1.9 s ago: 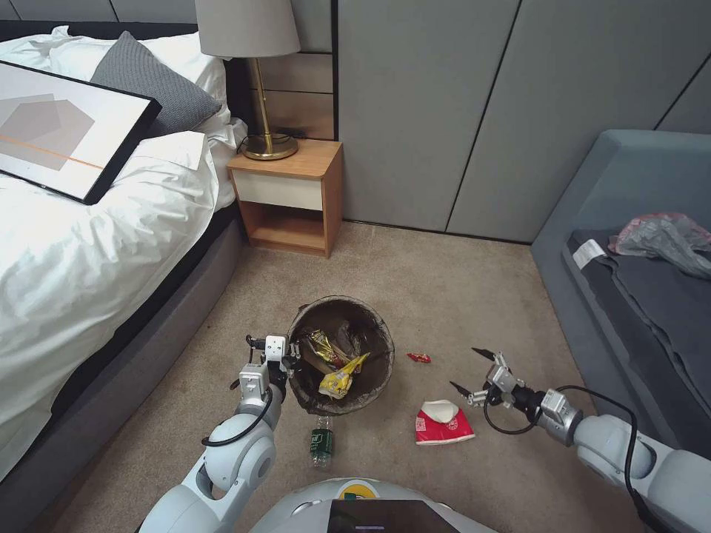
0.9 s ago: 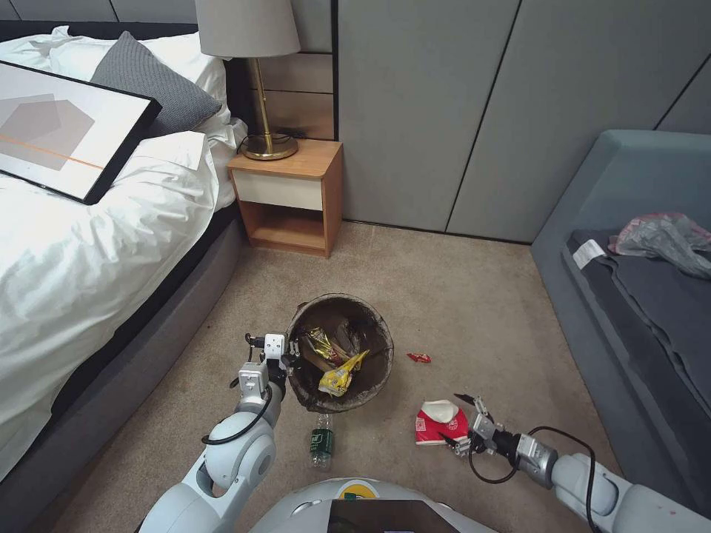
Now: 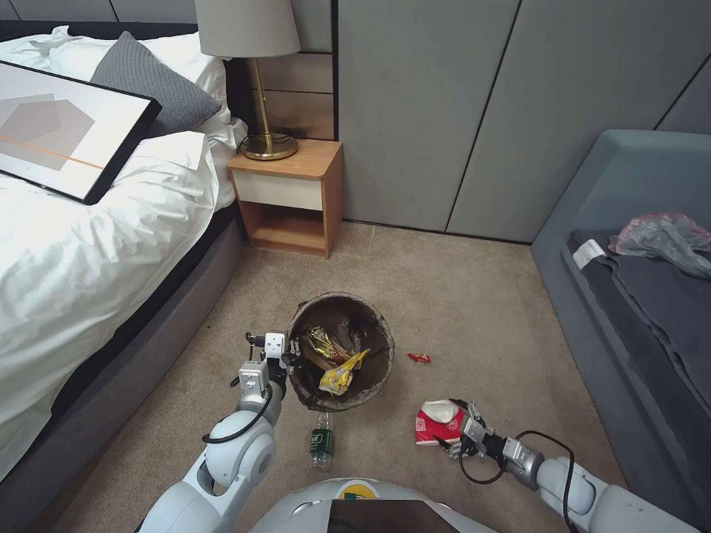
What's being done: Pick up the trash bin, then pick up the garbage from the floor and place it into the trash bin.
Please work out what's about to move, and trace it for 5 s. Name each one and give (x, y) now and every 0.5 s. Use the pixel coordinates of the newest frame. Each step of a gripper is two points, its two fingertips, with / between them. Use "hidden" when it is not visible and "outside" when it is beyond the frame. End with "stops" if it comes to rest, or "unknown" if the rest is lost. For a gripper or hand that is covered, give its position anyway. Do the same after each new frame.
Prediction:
crushed red and white paper cup: (443, 424) (443, 424) (441, 425) (437, 425) (431, 420) (433, 400) (433, 331) (426, 260) (394, 253) (356, 296) (338, 325)
robot's right gripper: (451, 401)/(435, 436) (447, 400)/(431, 434) (445, 401)/(431, 429) (441, 408)/(432, 425) (437, 410)/(434, 417) (437, 405)/(434, 410) (442, 330)/(437, 333) (453, 232)/(446, 234) (406, 235)/(398, 239) (367, 282)/(361, 287) (348, 310)/(342, 316)

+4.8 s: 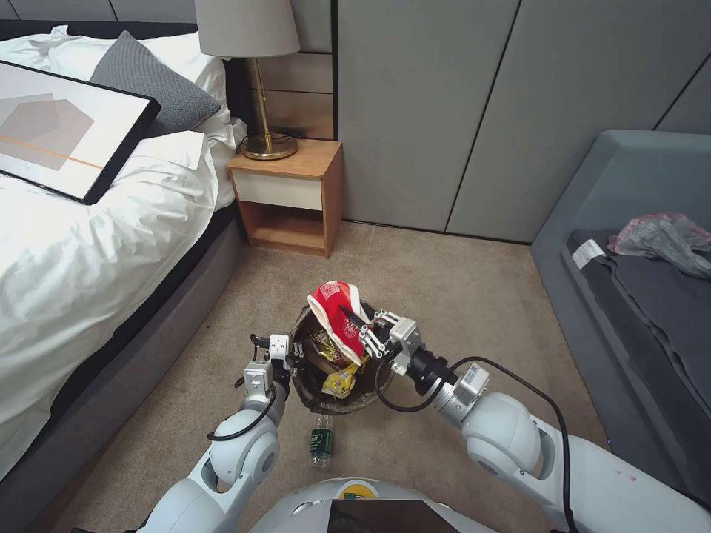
crushed red and white paper cup: (339, 320) (338, 332) (333, 346) (329, 358) stops
small red candy wrapper: hidden (419, 358) hidden hidden (419, 358) (419, 358) (419, 358) (419, 359) (420, 367) (422, 379) (422, 381)
clear plastic bottle with green label: (322, 440) (322, 440) (322, 440) (322, 440) (322, 440) (322, 440) (322, 440) (321, 441) (321, 447) (322, 454) (322, 454)
robot's right gripper: (351, 303)/(345, 309) (347, 316)/(342, 322) (355, 315)/(337, 334) (386, 272)/(346, 300) (478, 231)/(429, 240) (511, 278)/(462, 281) (513, 307)/(464, 306) (510, 312)/(462, 309) (509, 311)/(461, 308) (509, 309)/(461, 307) (511, 306)/(462, 302)

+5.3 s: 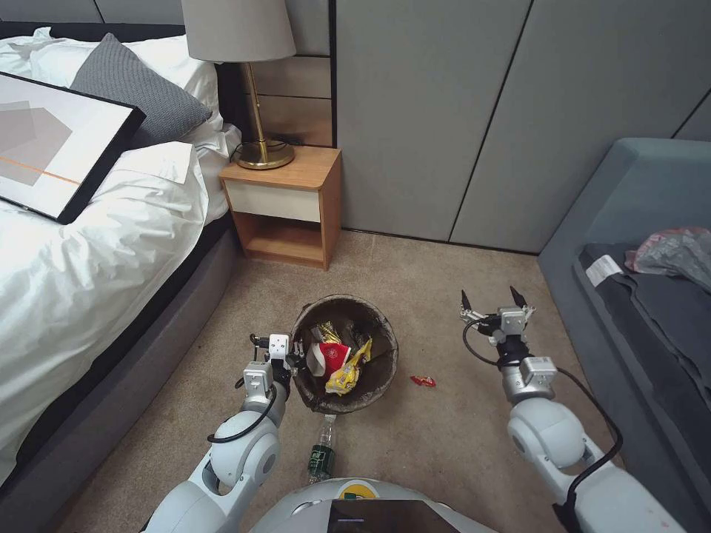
robot's right gripper: (511, 301)/(462, 299) (487, 290)/(449, 301) (466, 300)/(439, 320) (441, 324)/(420, 348) (434, 335)/(416, 361) (433, 338)/(414, 364) (434, 359)/(416, 385) (437, 365)/(420, 390) (439, 365)/(421, 390) (436, 365)/(419, 389) (432, 368)/(415, 391)

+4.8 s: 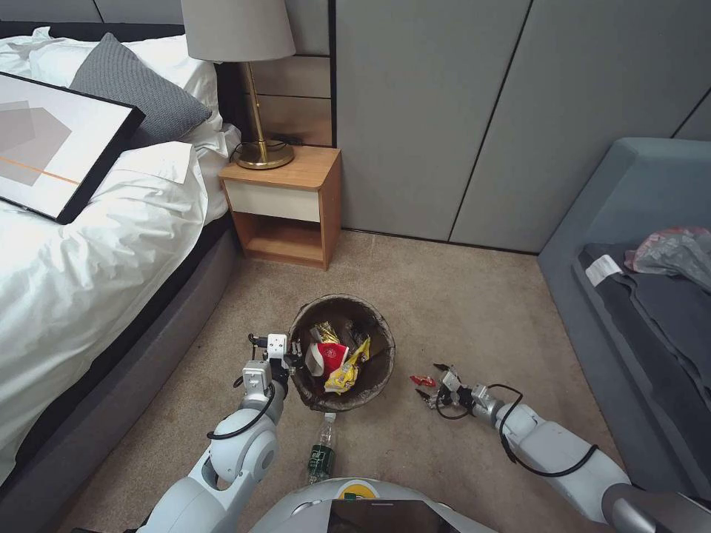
small red candy wrapper: (422, 381) (422, 381) (421, 380) (419, 380) (418, 373) (423, 337) (439, 253) (415, 226) (385, 257) (356, 297) (334, 336)
robot's right gripper: (435, 365)/(417, 390) (430, 371)/(413, 393) (426, 376)/(413, 393) (421, 383)/(416, 389) (419, 384)/(419, 385) (422, 349)/(422, 349) (438, 253)/(438, 253) (412, 229)/(412, 229) (369, 262)/(369, 262) (340, 313)/(340, 313) (334, 336)/(334, 336)

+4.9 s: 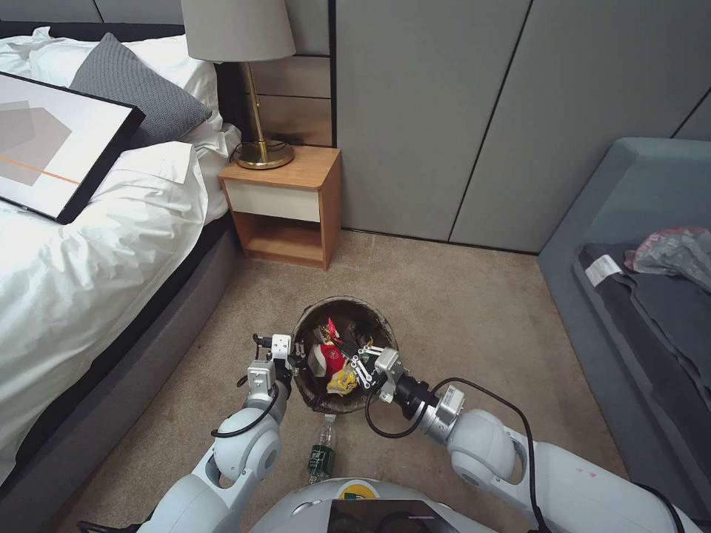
small red candy wrapper: (333, 330) (336, 362) (338, 375) (337, 375) (335, 375) (334, 374) (333, 373) (334, 373) (336, 371) (335, 368) (331, 373)
clear plastic bottle with green label: (322, 454) (322, 454) (322, 454) (322, 454) (322, 454) (322, 454) (322, 454) (324, 454) (335, 451) (348, 449) (362, 450)
robot's right gripper: (334, 333)/(334, 334) (340, 335)/(330, 347) (356, 320)/(329, 350) (414, 247)/(372, 264) (481, 263)/(435, 268) (500, 295)/(452, 297) (488, 317)/(442, 316) (484, 314)/(438, 313) stops

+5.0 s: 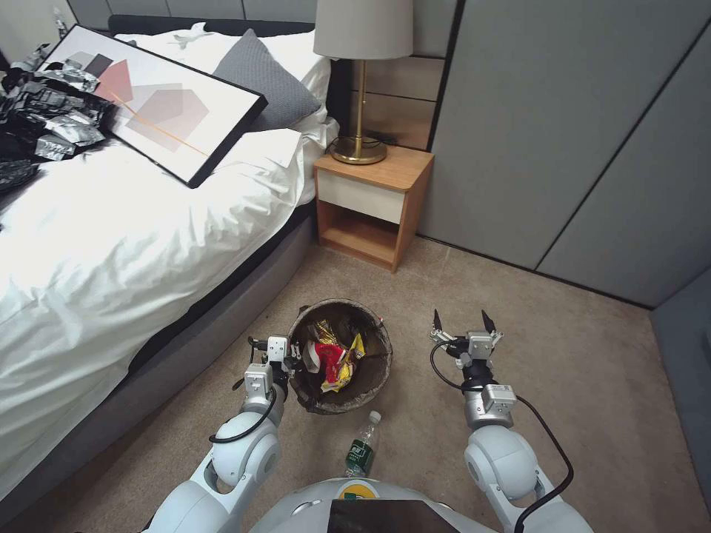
clear plastic bottle with green label: (362, 450) (376, 453) (389, 455) (394, 456) (394, 456) (399, 461) (408, 467) stops
robot's right gripper: (481, 311)/(436, 310) (481, 310)/(436, 308) (481, 309)/(436, 307) (483, 309)/(438, 306) (498, 304)/(451, 300) (507, 305)/(460, 300) (504, 303)/(457, 298) (503, 303)/(456, 299) (492, 306)/(448, 303) (470, 329)/(432, 323) (453, 347)/(419, 338)

